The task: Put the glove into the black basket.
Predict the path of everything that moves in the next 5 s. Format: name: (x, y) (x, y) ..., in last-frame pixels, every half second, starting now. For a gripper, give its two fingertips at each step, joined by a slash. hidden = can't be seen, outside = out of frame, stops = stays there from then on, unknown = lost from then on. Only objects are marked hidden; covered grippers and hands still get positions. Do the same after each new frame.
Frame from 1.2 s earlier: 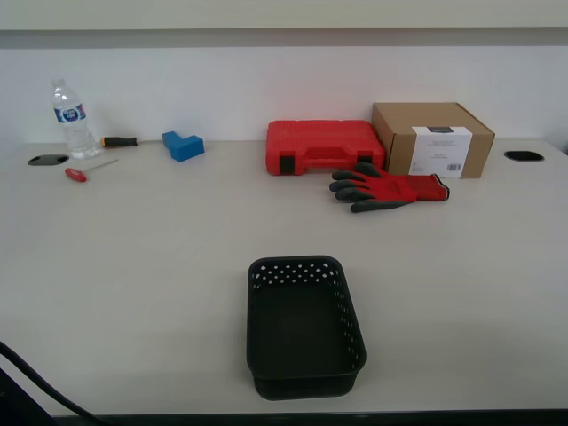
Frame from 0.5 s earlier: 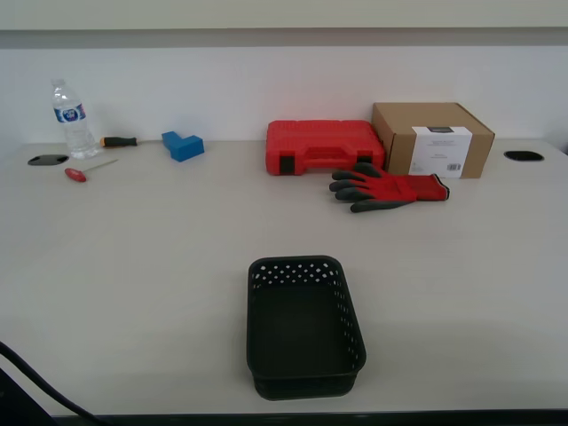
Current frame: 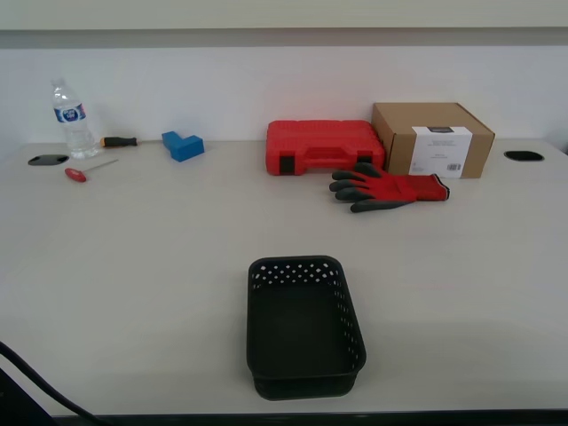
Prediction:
red and black work glove: (387, 188) (387, 188) (387, 188) (387, 188) (387, 188) (379, 189) (378, 189) (377, 189) (383, 171) (394, 124) (361, 116)
robot's right gripper: outside outside (442, 114)/(443, 114) (430, 173)/(430, 173) (458, 171)/(459, 171) (426, 183)/(444, 183) (416, 179)/(431, 179) (418, 190)/(433, 190) (422, 168)/(422, 168) (419, 81)/(420, 81) (382, 33)/(383, 33)

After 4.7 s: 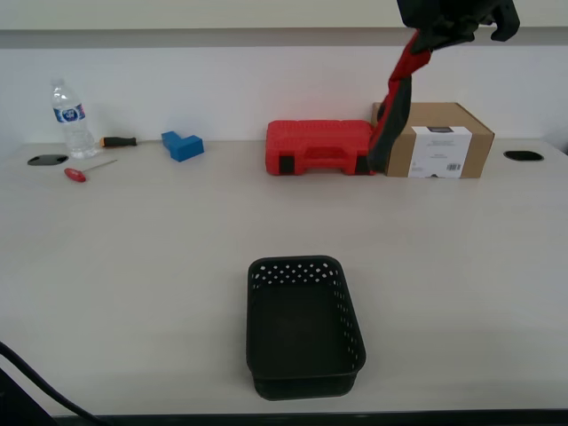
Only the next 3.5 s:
red and black work glove: (397, 103) (340, 123) (319, 262) (323, 277) (327, 292) (322, 291) stops
robot's right gripper: (413, 52)/(414, 52) (367, 56)/(368, 56) (330, 211)/(331, 211) (309, 226)/(314, 226) (301, 221)/(316, 221) (294, 117)/(316, 119) (397, 31)/(417, 36) (414, 30)/(434, 35)

